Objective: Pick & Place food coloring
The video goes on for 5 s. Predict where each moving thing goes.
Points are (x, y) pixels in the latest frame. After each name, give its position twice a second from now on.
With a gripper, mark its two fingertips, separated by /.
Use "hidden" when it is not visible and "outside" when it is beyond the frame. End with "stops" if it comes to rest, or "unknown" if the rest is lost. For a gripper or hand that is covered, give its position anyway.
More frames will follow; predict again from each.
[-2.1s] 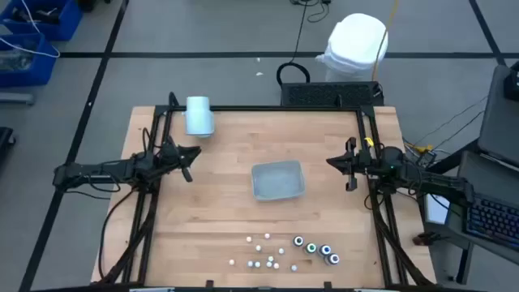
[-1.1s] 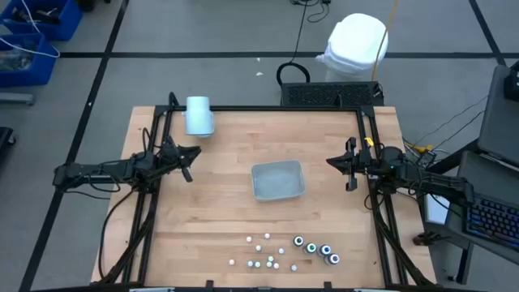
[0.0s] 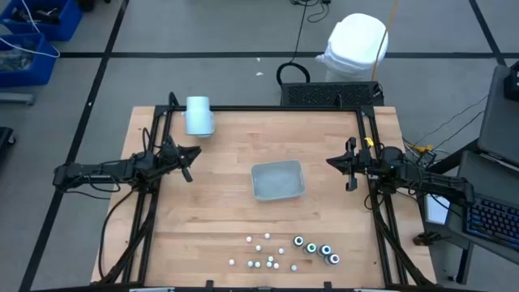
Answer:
robot's left gripper: (201, 147)/(203, 149) (201, 147)/(203, 149) (201, 147)/(203, 149) (201, 147)/(203, 149) (201, 147)/(203, 149) (201, 147)/(203, 149) (201, 147)/(203, 149) (201, 147)/(203, 149) (201, 147)/(203, 149) (200, 144)/(201, 147) (202, 160)/(202, 164)

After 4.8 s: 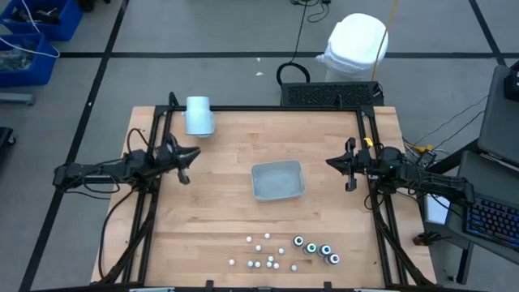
robot's right gripper: (325, 163)/(325, 163) (324, 163)/(324, 163) (324, 162)/(324, 162) (331, 164)/(331, 164) (328, 199)/(328, 199) (347, 232)/(347, 232) (347, 260)/(347, 260) (356, 268)/(356, 268) (342, 262)/(342, 262) (333, 260)/(332, 250) (334, 266)/(334, 252)

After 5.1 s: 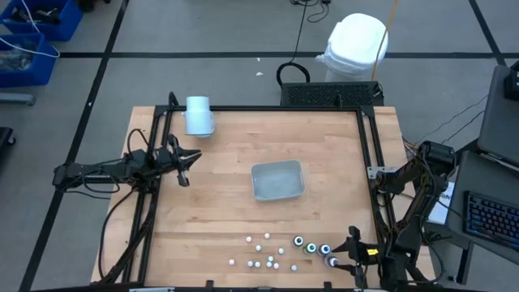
purple food coloring bottle: (331, 261) (331, 258) (332, 254) (331, 253) (335, 251) (338, 232) (333, 207) (322, 192) (301, 182) (272, 177) (266, 175)
robot's right gripper: (334, 266)/(334, 252) (330, 259)/(330, 246) (332, 259)/(331, 246) (331, 257)/(331, 248) (333, 255)/(333, 248) (342, 236)/(342, 229) (333, 206)/(335, 200) (323, 190)/(326, 184) (299, 184)/(302, 178) (269, 177)/(271, 170) (261, 173)/(263, 167)

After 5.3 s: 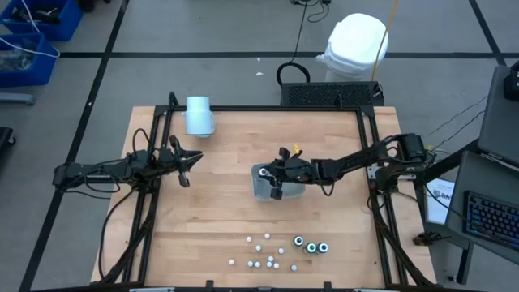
robot's right gripper: (259, 173)/(261, 167) (259, 174)/(260, 168) (257, 175)/(260, 166) (255, 178)/(258, 165) (252, 179)/(255, 165) (269, 174)/(272, 161) (304, 186)/(304, 181) (312, 185)/(312, 185) (313, 177)/(313, 177) (313, 177)/(313, 175) (312, 180)/(312, 180)

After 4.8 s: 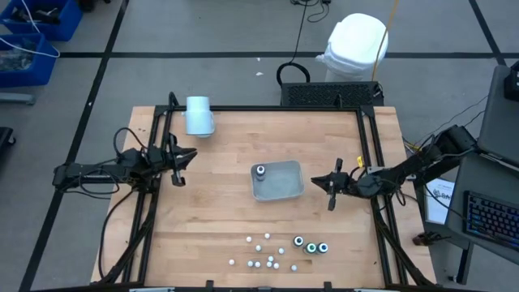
robot's right gripper: (312, 180)/(312, 179) (312, 178)/(312, 178) (311, 178)/(312, 178) (311, 178)/(312, 178) (312, 177)/(312, 177) (312, 176)/(312, 176) (311, 174)/(311, 174) (310, 171)/(310, 171) (310, 171)/(311, 171) (301, 196)/(301, 196) (323, 234)/(321, 228)

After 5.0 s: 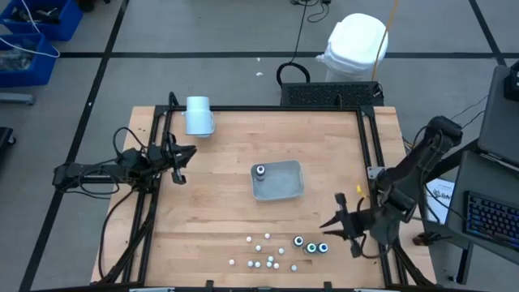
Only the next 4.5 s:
blue food coloring bottle: (322, 248) (322, 248) (322, 248) (322, 248) (322, 248) (322, 248) (321, 246) (323, 228) (310, 212) (296, 197)
robot's right gripper: (322, 232)/(321, 228) (328, 252)/(323, 235) (323, 259)/(318, 243) (322, 258)/(317, 243) (322, 258)/(318, 242) (321, 255)/(318, 245) (321, 253)/(318, 246) (322, 231)/(321, 224) (310, 211)/(310, 205) (296, 197)/(297, 190)

